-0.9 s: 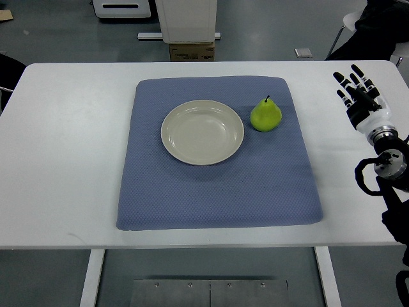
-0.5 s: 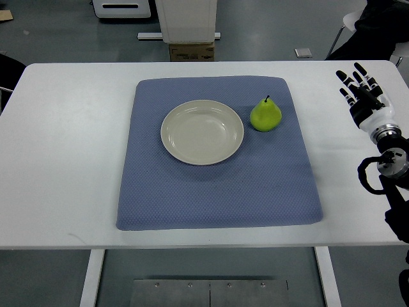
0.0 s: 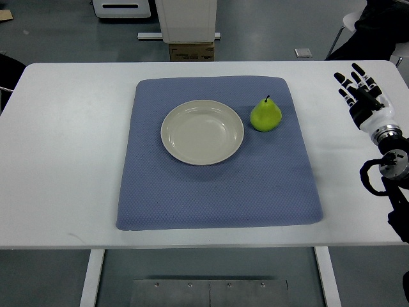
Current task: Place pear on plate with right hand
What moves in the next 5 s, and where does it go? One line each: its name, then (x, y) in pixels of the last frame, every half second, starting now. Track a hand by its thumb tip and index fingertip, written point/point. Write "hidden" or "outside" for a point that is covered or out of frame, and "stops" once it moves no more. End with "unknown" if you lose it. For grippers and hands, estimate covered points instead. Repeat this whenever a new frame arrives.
five-fingered robot hand: (335, 74)/(353, 64) (325, 76)/(343, 64) (320, 73)/(339, 61) (315, 70)/(335, 58) (291, 76)/(310, 55) (270, 82)/(288, 57) (253, 91)/(270, 60) (249, 99)/(265, 67) (245, 108)/(261, 76) (247, 116)/(263, 84) (249, 121)/(266, 91)

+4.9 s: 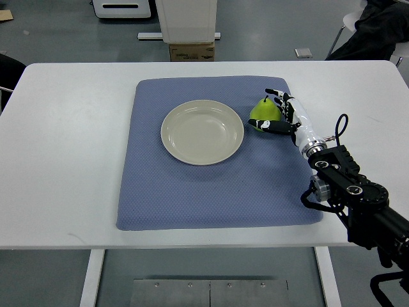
green pear: (265, 116) (265, 115) (265, 115) (263, 115) (257, 106) (239, 80) (215, 94) (209, 123) (211, 130) stops
five-fingered robot hand: (249, 121)/(266, 90) (250, 123)/(266, 93) (252, 125)/(267, 95) (250, 124)/(265, 96) (244, 115)/(259, 87) (226, 90)/(240, 60) (205, 107)/(212, 74) (199, 135)/(203, 103) (201, 142)/(204, 110) (202, 146)/(206, 107) (221, 127)/(229, 90)

